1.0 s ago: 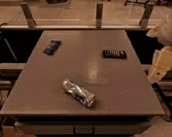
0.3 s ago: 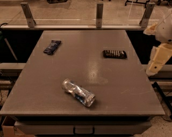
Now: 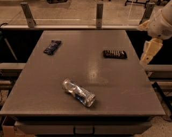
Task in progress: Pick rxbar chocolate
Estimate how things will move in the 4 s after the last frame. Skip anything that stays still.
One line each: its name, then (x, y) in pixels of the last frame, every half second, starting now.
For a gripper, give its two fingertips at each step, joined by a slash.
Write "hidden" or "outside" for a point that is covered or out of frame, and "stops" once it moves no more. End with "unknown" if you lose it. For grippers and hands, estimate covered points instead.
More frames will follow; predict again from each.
black chocolate rxbar: (115, 55) (115, 55) (115, 55) (115, 55) (115, 55) (114, 54) (114, 54) (106, 45) (96, 33)
robot gripper: (143, 63)/(138, 28) (133, 60)/(129, 30) (124, 60)/(123, 33) (120, 60)/(120, 38) (116, 59)/(115, 46) (115, 58)/(114, 49) (115, 56)/(114, 49) (109, 44)/(108, 41) (101, 29)/(99, 26)

